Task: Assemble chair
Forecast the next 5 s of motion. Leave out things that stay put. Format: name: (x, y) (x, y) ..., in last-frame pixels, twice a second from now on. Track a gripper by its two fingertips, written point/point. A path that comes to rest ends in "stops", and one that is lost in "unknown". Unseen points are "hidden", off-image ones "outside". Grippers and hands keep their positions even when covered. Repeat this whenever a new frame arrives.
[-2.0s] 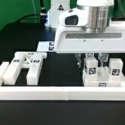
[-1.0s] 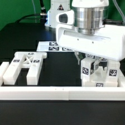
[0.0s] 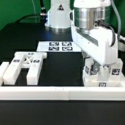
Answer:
gripper: (89, 65)/(93, 69) (83, 63)/(99, 71) (82, 65)/(104, 69) (81, 66)/(104, 68) (80, 68)/(101, 66) (83, 68)/(96, 66) (85, 67)/(95, 67) (84, 67)/(95, 68) (87, 66)/(96, 69) (89, 65)/(95, 69) (86, 63)/(99, 71)

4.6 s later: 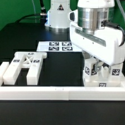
white chair leg: (91, 70) (92, 70) (92, 70) (92, 70) (92, 70) (92, 70) (89, 70) (86, 71) (85, 70) (87, 72) (90, 73)
white chair leg: (115, 70) (115, 70) (115, 70) (115, 70) (115, 70) (115, 70) (113, 71) (110, 72) (109, 74) (112, 74) (114, 74)
white chair seat: (101, 78) (101, 78) (101, 78) (101, 78) (101, 78) (101, 78) (99, 79) (96, 79) (96, 79) (98, 80) (100, 81)
gripper: (89, 65)/(95, 69) (85, 64)/(100, 71) (81, 65)/(103, 69) (78, 67)/(101, 68) (79, 68)/(100, 66) (81, 69)/(97, 66) (84, 68)/(93, 67) (80, 67)/(90, 68) (81, 67)/(91, 68) (79, 66)/(91, 69) (79, 62)/(102, 67)

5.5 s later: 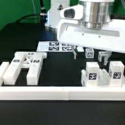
white chair leg: (92, 74) (92, 74) (92, 74) (92, 74) (91, 74) (91, 74) (91, 74) (90, 74) (88, 73) (87, 68) (85, 60)
white chair leg: (116, 74) (116, 74) (116, 74) (116, 74) (116, 75) (116, 75) (116, 75) (115, 75) (113, 73) (112, 69) (111, 61)
white chair seat: (102, 81) (102, 81) (102, 81) (102, 81) (102, 82) (102, 82) (102, 82) (101, 81) (99, 80) (98, 76) (96, 68)
gripper: (80, 60)/(101, 63) (79, 60)/(101, 64) (79, 64)/(100, 67) (74, 70)/(96, 73) (74, 71)/(96, 73) (77, 73)/(98, 74) (77, 76)/(98, 77) (76, 77)/(96, 78) (82, 77)/(90, 78) (82, 73)/(90, 74) (80, 63)/(89, 64)

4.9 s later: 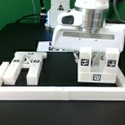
white chair leg: (85, 60) (81, 61) (74, 64) (69, 65) (66, 59) (67, 62) (67, 63) stops
white chair leg: (112, 61) (107, 62) (98, 66) (92, 67) (88, 61) (86, 62) stops
white chair seat: (97, 69) (92, 65) (84, 62) (80, 58) (77, 51) (75, 50) stops
gripper: (81, 63)/(89, 64) (78, 57)/(86, 58) (72, 50)/(80, 51) (69, 44)/(76, 45) (66, 40)/(73, 40) (63, 40)/(75, 42) (59, 40)/(78, 42) (59, 40)/(78, 42) (59, 45)/(78, 46) (57, 49)/(78, 50) (51, 53)/(72, 53)

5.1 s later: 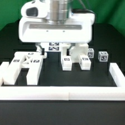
white chair backrest: (26, 67) (26, 67) (26, 67) (26, 67) (26, 67) (26, 67) (26, 67) (26, 67) (25, 67) (25, 67) (24, 53)
gripper: (47, 54)/(68, 55) (39, 55)/(60, 55) (26, 60)/(47, 60) (23, 63)/(44, 63) (22, 70)/(43, 70) (20, 73)/(42, 73) (22, 75)/(43, 75) (23, 76)/(43, 76) (30, 76)/(39, 76) (30, 76)/(39, 76) (29, 62)/(39, 62)

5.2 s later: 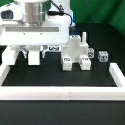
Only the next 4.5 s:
white chair backrest: (23, 48) (23, 49) (38, 28) (44, 25) (59, 23) (69, 23) (75, 24) (76, 25) (75, 26) (74, 26)
gripper: (29, 58)/(38, 58) (29, 58)/(38, 58) (43, 37)/(52, 37) (49, 33)/(59, 33) (65, 29)/(74, 28) (73, 30)/(82, 30) (82, 31)/(91, 31) (83, 33)/(91, 32) (83, 33)/(91, 33) (79, 34)/(88, 34)

